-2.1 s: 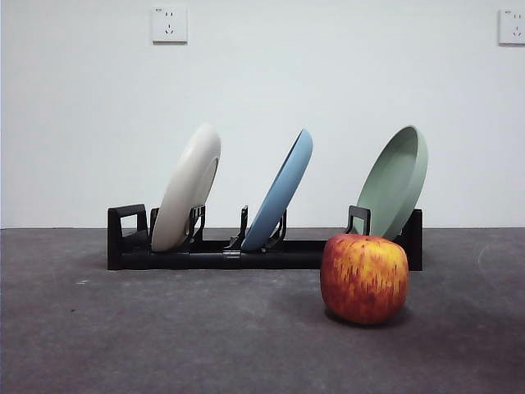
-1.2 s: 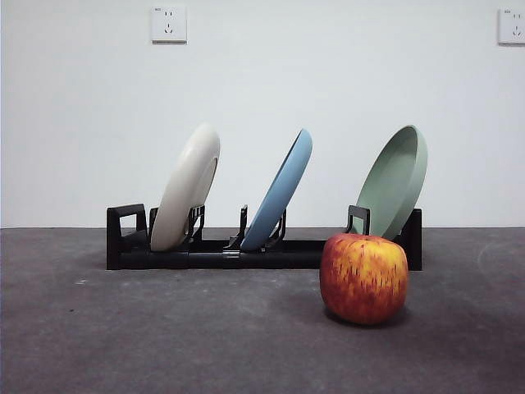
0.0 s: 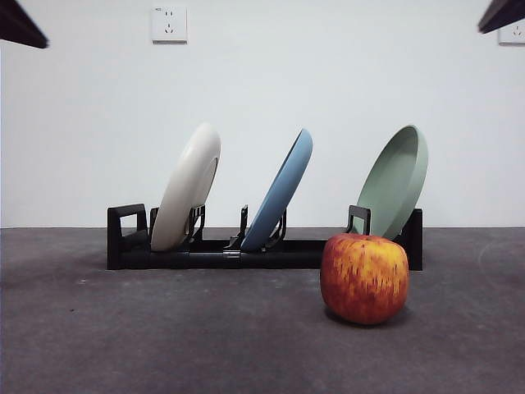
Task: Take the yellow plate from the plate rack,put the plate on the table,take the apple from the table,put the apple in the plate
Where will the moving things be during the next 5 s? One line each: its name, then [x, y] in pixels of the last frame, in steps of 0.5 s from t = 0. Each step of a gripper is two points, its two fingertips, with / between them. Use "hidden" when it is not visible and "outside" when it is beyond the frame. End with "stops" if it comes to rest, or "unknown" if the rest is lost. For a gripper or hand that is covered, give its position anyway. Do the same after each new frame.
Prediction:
cream plate: [186, 187] [186, 187] [186, 187] [188, 175] [179, 86] [120, 16] [158, 92] [165, 299] [166, 305] stops
left gripper: [46, 47]/[48, 42] [134, 58]/[155, 34] [183, 120]/[212, 102] [209, 116]/[215, 115] [221, 51]/[226, 51] outside [216, 56]/[221, 59] [223, 310]/[230, 320] [220, 262]/[252, 290] outside outside
right gripper: [478, 28]/[482, 32] [447, 27]/[482, 55] [440, 27]/[482, 60] [440, 27]/[482, 60] [440, 27]/[482, 60] [440, 27]/[482, 60] [441, 28]/[482, 60] [441, 28]/[483, 60] [414, 17]/[464, 61] [326, 156]/[404, 175] [328, 285]/[411, 282]

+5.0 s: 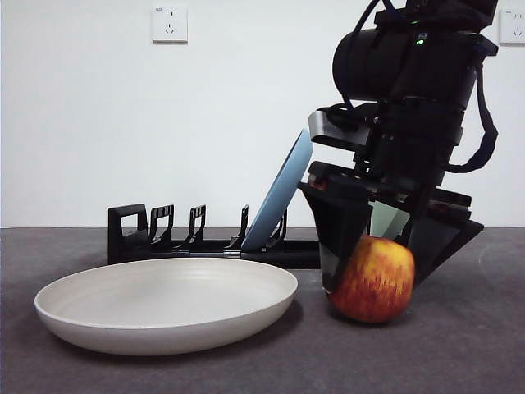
red and yellow apple: [371, 278] [302, 182] [223, 187] [188, 272] [183, 273] [179, 273] stops
left gripper: outside outside outside outside outside outside outside [50, 16]/[56, 12] [21, 93]/[27, 86] [11, 107]/[16, 98] outside
right gripper: [328, 291]/[412, 286] [258, 194]/[341, 187] [180, 200]/[263, 192] [143, 290]/[229, 274] [142, 231]/[229, 232] [153, 91]/[234, 117] outside [456, 11]/[461, 13] [481, 108]/[484, 114] [486, 135]/[490, 142] [486, 135]/[490, 142]

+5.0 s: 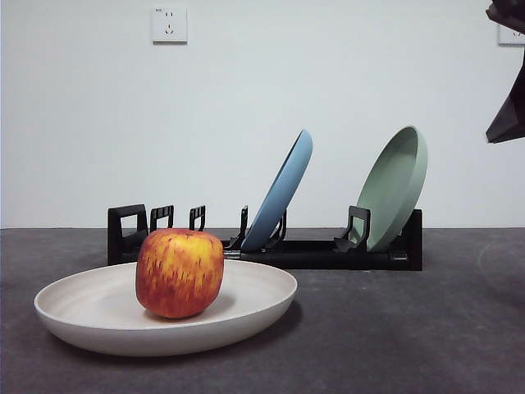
right gripper: [486, 135]/[490, 142] [486, 135]/[490, 142] [486, 135]/[490, 142] [510, 111]/[513, 117] outside outside outside outside outside outside outside

